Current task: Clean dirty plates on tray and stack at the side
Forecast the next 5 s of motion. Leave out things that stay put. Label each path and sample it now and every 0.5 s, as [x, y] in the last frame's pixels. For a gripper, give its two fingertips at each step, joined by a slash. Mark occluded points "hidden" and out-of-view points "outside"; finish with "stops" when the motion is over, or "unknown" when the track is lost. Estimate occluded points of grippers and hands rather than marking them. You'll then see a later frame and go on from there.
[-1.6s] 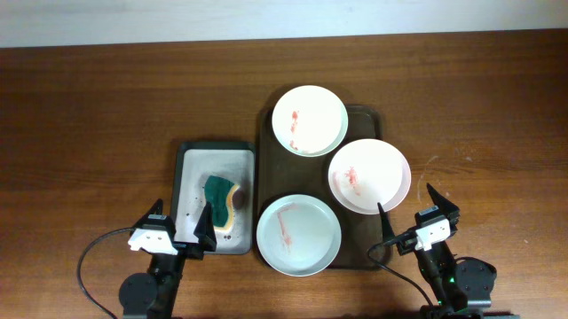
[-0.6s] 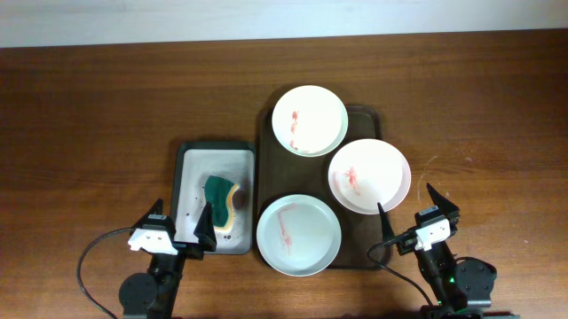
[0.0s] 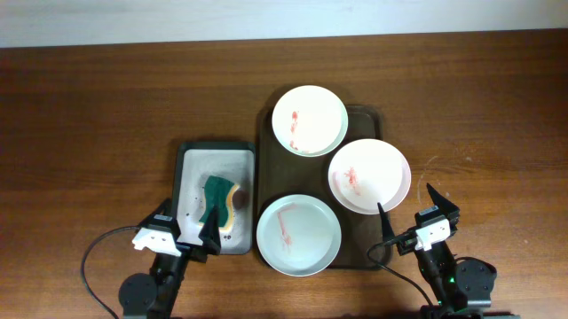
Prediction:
green and yellow sponge: [220, 203] [220, 203] [220, 204] [218, 208] [225, 182] [243, 187] [263, 192] [301, 207] [318, 211] [318, 210] [304, 214]
pale blue plate: [299, 235] [299, 235] [299, 235] [299, 235] [299, 235] [300, 223] [305, 211] [309, 215] [313, 216] [315, 217] [313, 222]
pale pink plate: [369, 176] [369, 176] [369, 176] [369, 176] [369, 176] [372, 175] [376, 171] [377, 170] [378, 168] [381, 166] [382, 164]
robot's left gripper: [169, 199]/[214, 207] [181, 188]/[226, 202] [185, 197]/[229, 197] [216, 203]/[216, 203] [221, 181]/[221, 181] [239, 189]/[239, 189] [261, 183]/[261, 183] [310, 207]/[310, 207] [302, 212]/[302, 212] [297, 191]/[297, 191] [308, 218]/[308, 218]
robot's right gripper: [380, 204]/[425, 186] [385, 210]/[434, 181] [378, 174]/[414, 164] [394, 215]/[420, 214] [343, 229]/[359, 228] [335, 223]/[336, 223] [345, 215]/[345, 215] [347, 217]/[348, 217] [345, 218]/[345, 218] [351, 216]/[351, 216] [349, 219]/[349, 219]

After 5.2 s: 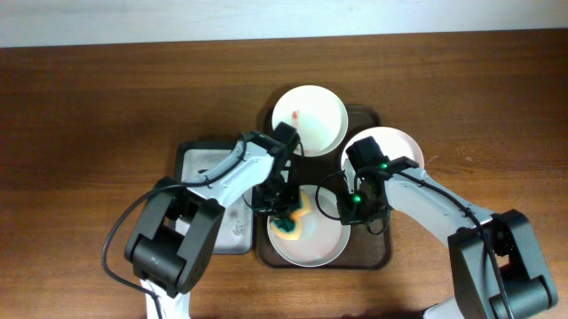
green and yellow sponge: [289, 218] [225, 176] [218, 193] [215, 200] stops
pale blue plate: [309, 226] [315, 226] [326, 201] [325, 175] [323, 163] [334, 160] [347, 167] [494, 162] [488, 175] [485, 180] [485, 180]
pale pink plate: [382, 164] [382, 164] [382, 164] [382, 164] [382, 164] [382, 164] [382, 164] [382, 164] [382, 164] [379, 168] [346, 196]
robot's left gripper: [287, 216]/[287, 216] [223, 173]/[223, 173] [191, 182]/[235, 175] [184, 178]/[230, 170] [181, 177]/[227, 170] [181, 177]/[227, 170] [181, 178]/[227, 171] [180, 178]/[227, 171] [180, 178]/[227, 171] [180, 181]/[226, 174] [179, 183]/[226, 176]
robot's right gripper: [346, 219]/[347, 219] [354, 223]/[354, 223] [369, 193]/[369, 193] [362, 162]/[362, 162] [362, 160]/[362, 160] [363, 159]/[364, 159] [395, 164]/[395, 164] [520, 191]/[524, 198] [414, 149]/[434, 154] [418, 167]/[418, 167] [383, 197]/[383, 197]

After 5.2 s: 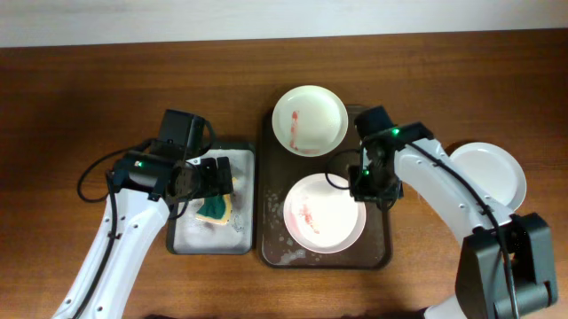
green and yellow sponge: [215, 200] [215, 202] [231, 203] [270, 196] [303, 190] [313, 186] [323, 183] [319, 177] [258, 166] [204, 175] [218, 206]
pale pink plate: [325, 213] [325, 213] [324, 209] [323, 201] [322, 194] [323, 195] [325, 196] [326, 198] [328, 197] [346, 179] [330, 181]
robot's left gripper: [179, 183]/[226, 176] [196, 195]/[226, 191] [215, 198]/[215, 198] [250, 176]/[250, 176] [313, 191]/[313, 191] [289, 200]/[289, 200] [325, 177]/[325, 177] [316, 178]/[316, 178] [269, 165]/[269, 165] [203, 181]/[203, 180] [189, 189]/[226, 179]
robot's right gripper: [355, 197]/[367, 198] [364, 182]/[386, 179] [364, 199]/[380, 198] [361, 200]/[363, 200] [358, 198]/[358, 198] [359, 202]/[359, 202] [365, 201]/[366, 201] [363, 201]/[363, 201] [362, 202]/[363, 202] [387, 172]/[387, 172] [364, 173]/[364, 173]

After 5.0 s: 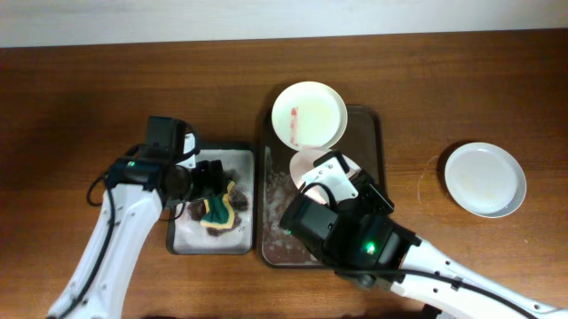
green and yellow sponge: [218, 206] [218, 206] [218, 206] [218, 206] [218, 206] [218, 206] [218, 206] [218, 206] [218, 206] [219, 207] [233, 179]
pale pink plate: [330, 181] [334, 176] [335, 175] [379, 176] [457, 179] [486, 178] stops
cream plate: [309, 117] [309, 117] [309, 117] [309, 117] [309, 117] [309, 117] [311, 124] [318, 160] [319, 194] [319, 200] [319, 200]
robot's left gripper: [189, 189]/[226, 179] [185, 185]/[227, 175] [185, 185]/[227, 175] [185, 185]/[227, 175] [184, 185]/[227, 175] [184, 185]/[227, 175] [184, 185]/[227, 175] [184, 185]/[227, 174] [185, 190]/[227, 179] [214, 205]/[221, 204] [226, 174]/[226, 174]
robot's right gripper: [364, 173]/[364, 173] [364, 170]/[364, 170] [364, 170]/[364, 170] [381, 167]/[381, 167] [527, 186]/[527, 186] [426, 129]/[446, 137] [333, 122]/[353, 121] [365, 165]/[365, 165] [347, 178]/[367, 181] [359, 178]/[385, 178] [354, 193]/[369, 192]

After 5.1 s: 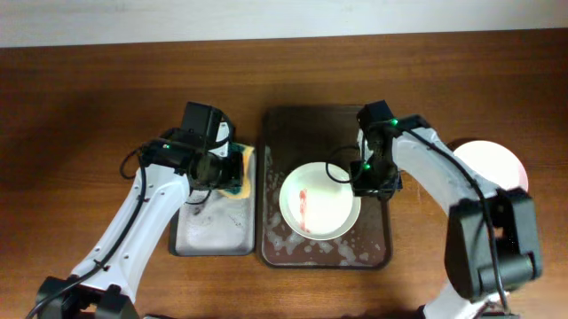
green and yellow sponge: [236, 172] [303, 192] [304, 200] [292, 184] [283, 177] [252, 184] [215, 196] [215, 196] [217, 197] [224, 199] [300, 168]
cream plate: [319, 200] [321, 198] [316, 198] [316, 192] [316, 191] [324, 186] [335, 178] [330, 164] [337, 174] [326, 189] [330, 181]
robot's left gripper: [236, 173]/[236, 173] [303, 192]/[303, 192] [301, 199]/[301, 199] [314, 177]/[314, 177] [288, 176]/[288, 176] [227, 161]/[227, 161] [192, 188]/[221, 183] [177, 173]/[223, 166] [191, 190]/[222, 185] [225, 196]/[225, 196] [316, 175]/[316, 175]
robot's right gripper: [355, 195]/[368, 195] [357, 198]/[357, 198] [353, 199]/[353, 199] [358, 198]/[358, 198] [356, 198]/[356, 198] [367, 189]/[368, 189] [372, 168]/[372, 168] [374, 163]/[374, 163] [378, 179]/[378, 179] [366, 190]/[366, 190] [370, 184]/[370, 184]

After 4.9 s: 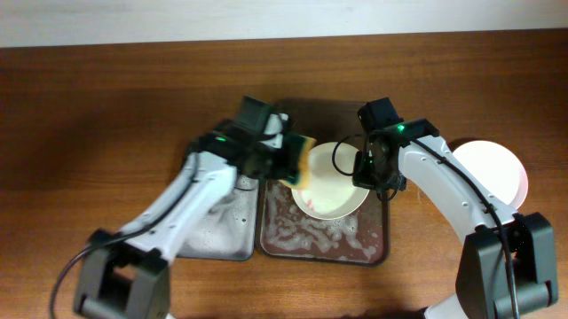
green and yellow sponge: [297, 162] [310, 189] [274, 182] [227, 184] [216, 204] stops
cream plate: [330, 181] [329, 182] [331, 182] [341, 176] [343, 163] [339, 165] [373, 158] [416, 149] [455, 146] [477, 169] [486, 178]
robot's left gripper: [297, 166]/[297, 166] [314, 198]/[314, 198] [288, 181]/[288, 181] [214, 165]/[214, 165] [204, 201]/[225, 197] [186, 183]/[230, 177] stops
robot's right gripper: [369, 184]/[369, 184] [371, 188]/[371, 188] [370, 191]/[370, 191] [386, 172]/[386, 172] [375, 162]/[375, 162] [363, 164]/[364, 164] [365, 163]/[365, 163] [395, 155]/[396, 155] [534, 179]/[534, 179] [491, 158]/[509, 177] [394, 196]/[439, 183]

